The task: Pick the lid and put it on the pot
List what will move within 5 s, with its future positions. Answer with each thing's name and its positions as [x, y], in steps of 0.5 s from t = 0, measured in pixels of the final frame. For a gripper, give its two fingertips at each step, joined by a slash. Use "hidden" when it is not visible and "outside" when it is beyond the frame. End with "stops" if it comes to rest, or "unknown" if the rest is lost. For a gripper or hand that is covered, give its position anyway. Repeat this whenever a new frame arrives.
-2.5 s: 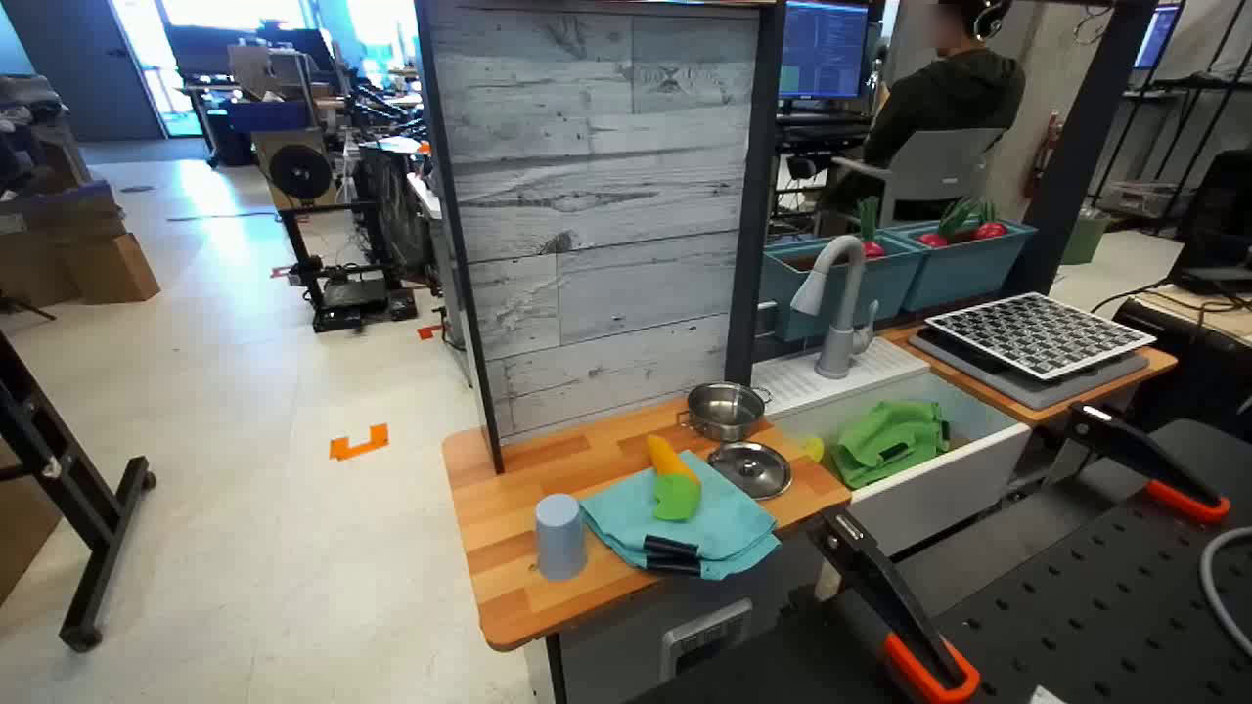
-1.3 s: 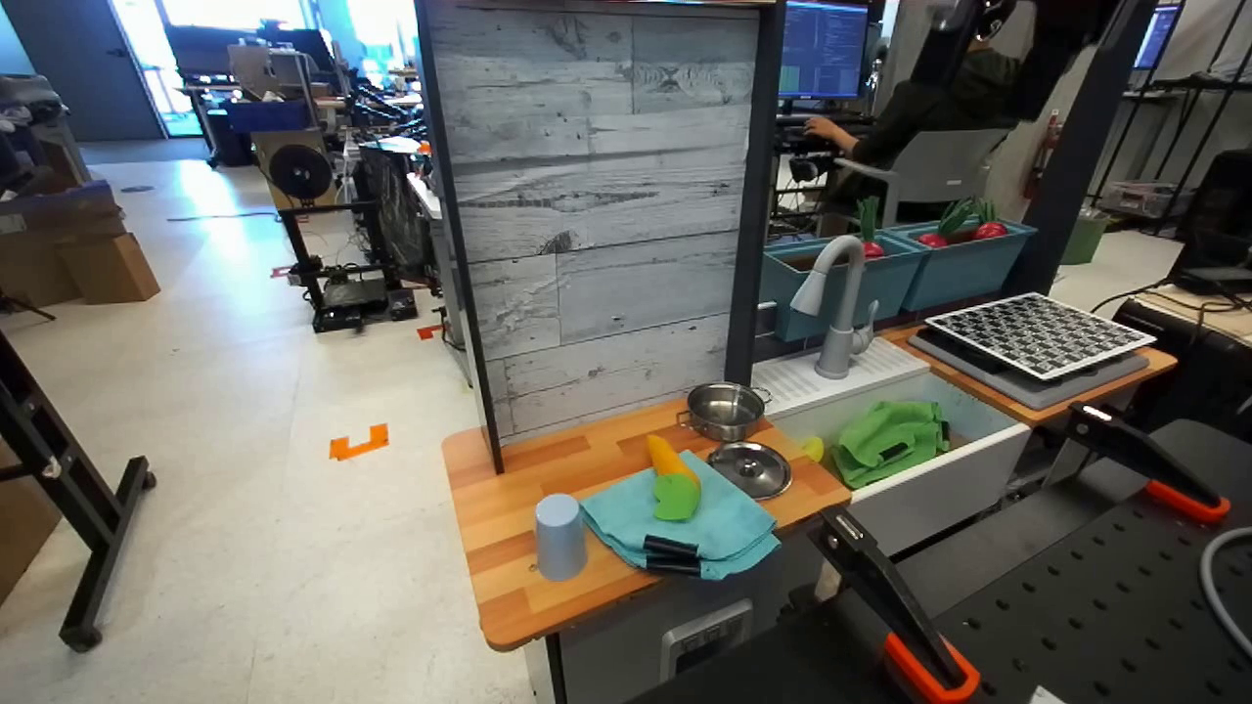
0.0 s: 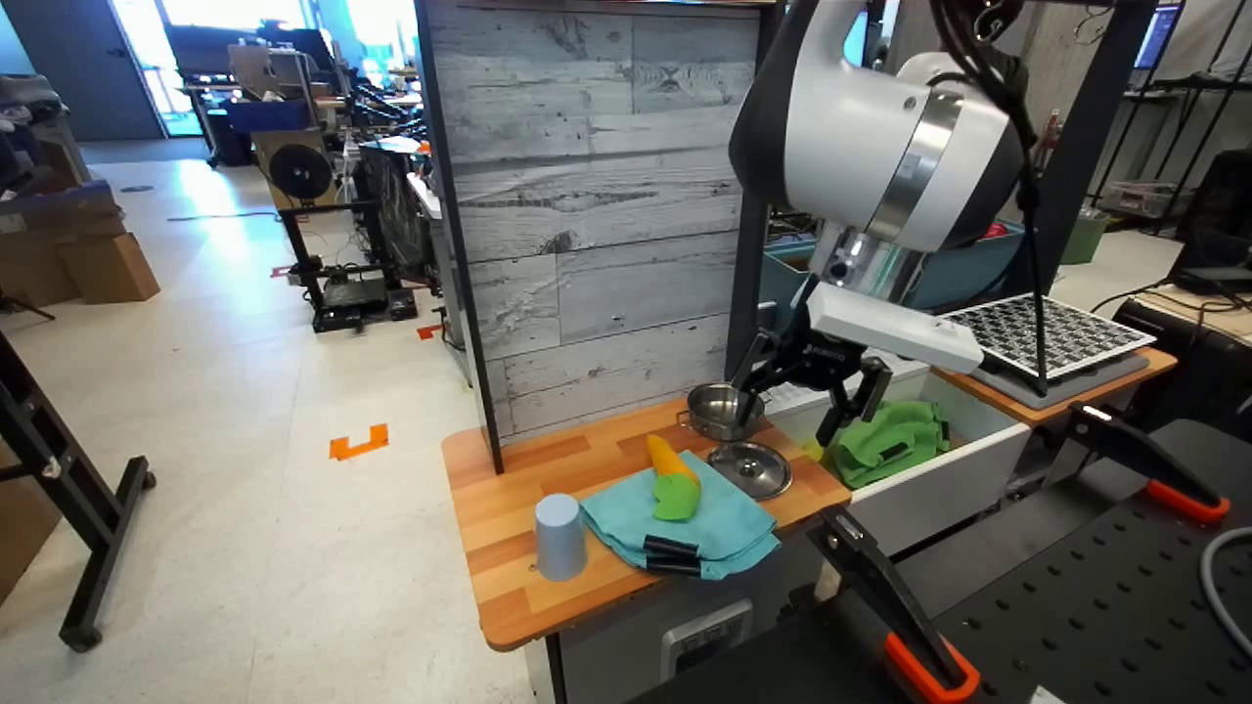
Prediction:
gripper: [818, 442]/[743, 424] [800, 466]/[727, 450] [785, 469]/[717, 455] [759, 464]/[726, 457] [741, 460]/[740, 459] [759, 462]/[718, 454] [774, 459]/[702, 447] [766, 465]/[697, 455] [748, 467]/[720, 463] [741, 465]/[724, 463] [752, 476]/[734, 475]

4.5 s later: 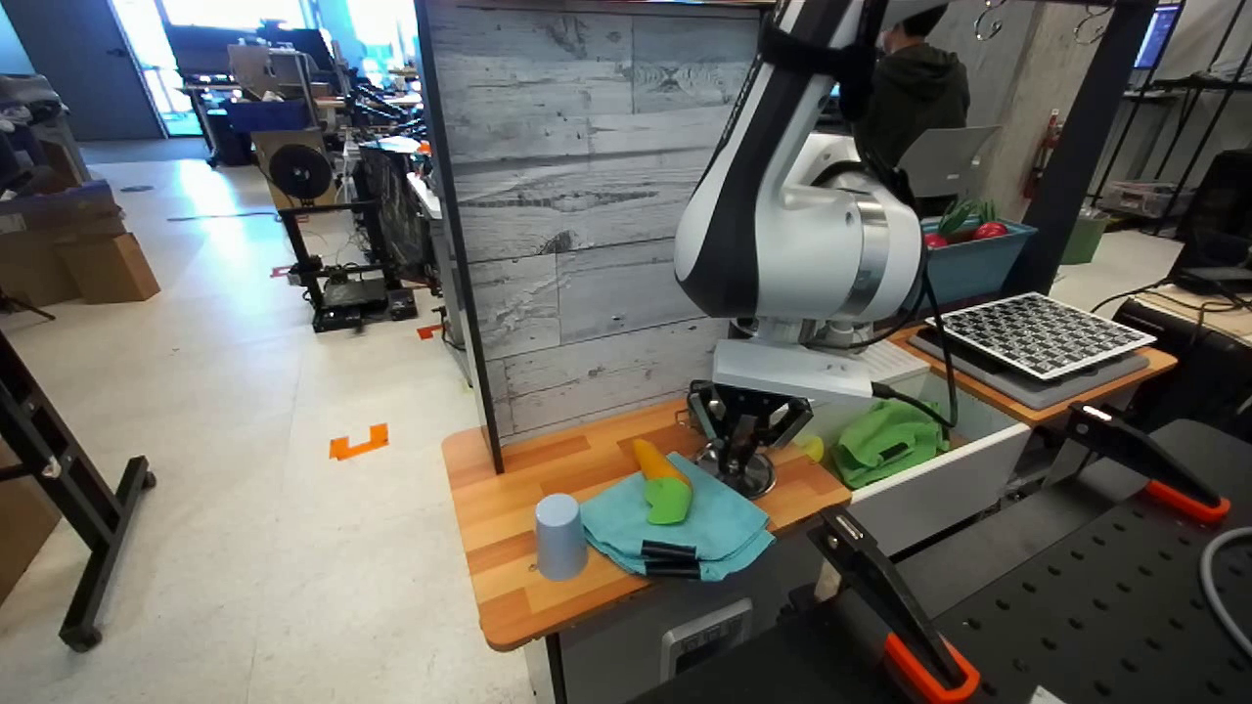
round metal pot lid: [734, 471] [748, 479] [767, 457] [768, 396] [754, 377] [742, 386] [734, 396] stops
gripper: [741, 465]/[724, 463] [754, 477]/[736, 476] [774, 449]/[756, 449] [776, 386]/[759, 385] [760, 367]/[743, 365] [749, 381]/[732, 379] [740, 392]/[724, 390] [737, 394]/[721, 392] [737, 399]/[719, 397] [753, 399]/[701, 391] [759, 397]/[693, 388]

